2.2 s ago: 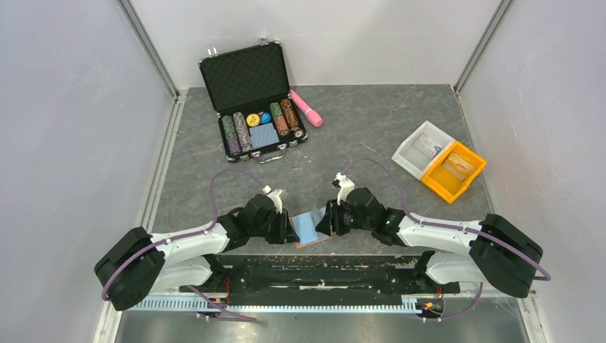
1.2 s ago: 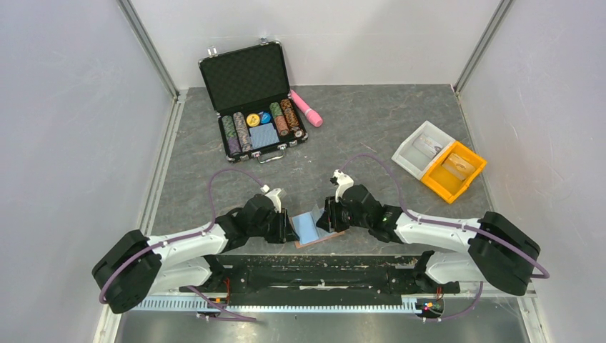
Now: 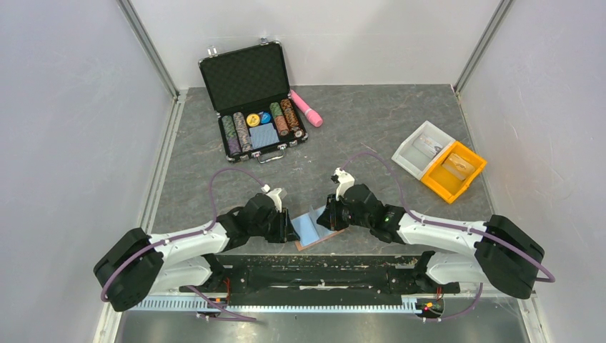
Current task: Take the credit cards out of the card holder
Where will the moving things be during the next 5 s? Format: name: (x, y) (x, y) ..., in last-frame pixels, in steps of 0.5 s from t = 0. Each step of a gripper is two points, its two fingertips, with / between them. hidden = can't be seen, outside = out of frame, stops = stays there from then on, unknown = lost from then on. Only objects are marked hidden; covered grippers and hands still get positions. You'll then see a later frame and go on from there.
robot's right gripper: (317, 220)/(319, 220) (317, 221)/(320, 220) (317, 221)/(318, 220) (317, 220)/(317, 220) (317, 221)/(318, 220) (314, 223)/(321, 221) (315, 224)/(331, 218) (316, 221)/(330, 215) (314, 222)/(319, 220) (320, 227)/(323, 226) (318, 230)/(319, 229)

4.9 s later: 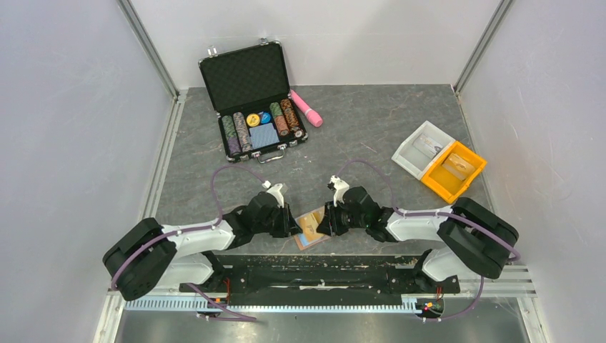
gold credit card: (312, 226) (315, 225) (322, 221) (329, 209) (324, 224) (321, 232) (317, 241) (318, 233) (318, 222) (320, 213) (346, 181)
robot's left gripper: (299, 230)/(301, 230) (298, 231)/(300, 231) (296, 232)/(299, 232) (289, 233)/(300, 233) (289, 214)/(306, 217) (301, 223)/(313, 227) (311, 227)/(311, 227) (312, 221)/(312, 221) (309, 209)/(309, 209) (306, 208)/(310, 209) (291, 213)/(308, 212)
robot's right gripper: (317, 230)/(320, 229) (322, 227)/(322, 227) (331, 220)/(331, 220) (338, 210)/(338, 210) (333, 225)/(333, 225) (327, 233)/(327, 233) (326, 235)/(326, 235) (326, 228)/(330, 221) (327, 224)/(329, 221) (328, 221)/(328, 221) (344, 179)/(344, 179)

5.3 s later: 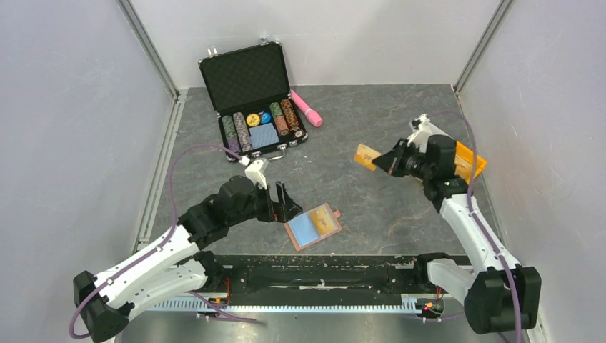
gold credit card: (367, 157) (402, 159) (437, 161) (457, 162) (454, 164) (454, 165) (456, 164) stops
robot's left gripper: (279, 206)/(300, 208) (268, 204)/(291, 212) stops
robot's right gripper: (374, 160)/(374, 160) (434, 155)/(434, 155) (456, 164)/(456, 164) (461, 161)/(461, 161) (458, 163)/(458, 163) (457, 164)/(457, 164) (456, 161)/(456, 161) (461, 157)/(461, 157) (465, 156)/(465, 156) (467, 159)/(468, 160) (471, 159)/(472, 160)

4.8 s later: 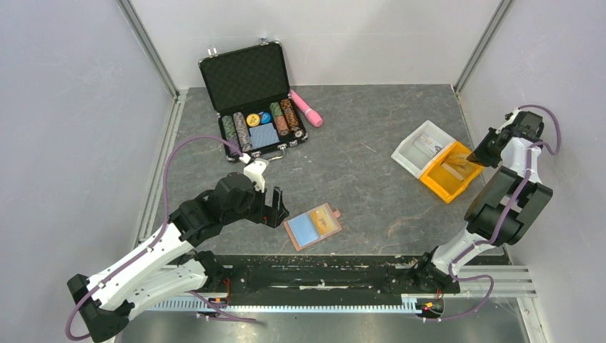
robot's left gripper: (264, 203)/(287, 212) (264, 203)/(287, 212) (264, 203)/(287, 212) (270, 212)/(292, 218) (283, 233)/(302, 232) (283, 230)/(301, 229) (287, 234)/(304, 234) (293, 229)/(306, 229) (301, 227)/(309, 227) (308, 227)/(312, 227) (309, 228)/(309, 228)
robot's right gripper: (470, 158)/(471, 159) (469, 158)/(470, 159) (441, 144)/(444, 146) (385, 173)/(390, 174) (345, 219)/(348, 218) (326, 216)/(330, 214) (325, 220)/(329, 218) (321, 226)/(324, 225) stops

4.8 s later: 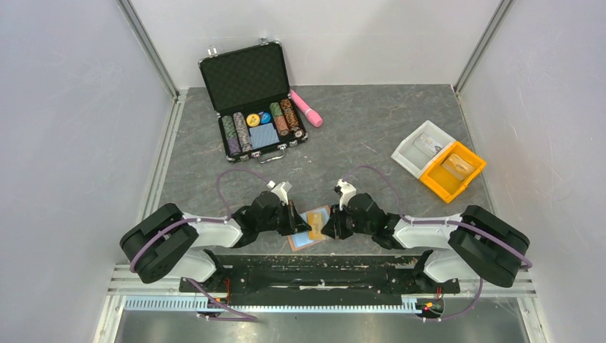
gold credit card: (315, 226) (308, 222) (301, 218) (301, 209) (303, 206) (306, 226) (307, 241) (308, 240) (309, 220) (312, 210) (316, 201)
robot's left gripper: (311, 228)/(311, 228) (304, 228)/(304, 228) (294, 223)/(294, 223) (296, 211)/(296, 211) (295, 211)/(297, 210) (287, 216)/(300, 217) (299, 228)/(304, 230) (306, 231)/(306, 231) (300, 207)/(300, 207) (300, 201)/(300, 201) (292, 204)/(301, 201)
robot's right gripper: (322, 231)/(324, 230) (326, 225)/(328, 224) (325, 211)/(329, 210) (307, 221)/(312, 215) (308, 221)/(308, 221) (314, 240)/(314, 240) (318, 252)/(318, 252) (318, 250)/(318, 244) (320, 232)/(322, 227) (322, 222)/(322, 221) (323, 215)/(323, 215)

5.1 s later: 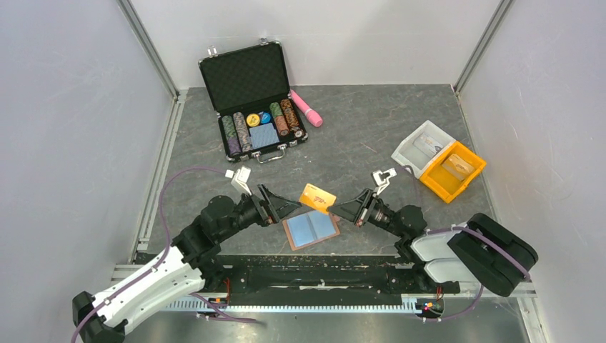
gold credit card: (317, 199) (326, 172) (379, 151) (432, 151) (454, 166) (454, 168) (454, 169) (450, 172) stops
robot's left gripper: (288, 206)/(300, 203) (272, 204)/(291, 203) (260, 201)/(282, 206) (259, 204)/(281, 210) stops
robot's right gripper: (327, 208)/(327, 208) (335, 181)/(335, 181) (374, 151)/(374, 151) (447, 149)/(447, 149) (460, 167)/(460, 167) (456, 172)/(456, 172) (457, 171)/(457, 171) (453, 175)/(453, 175) stops

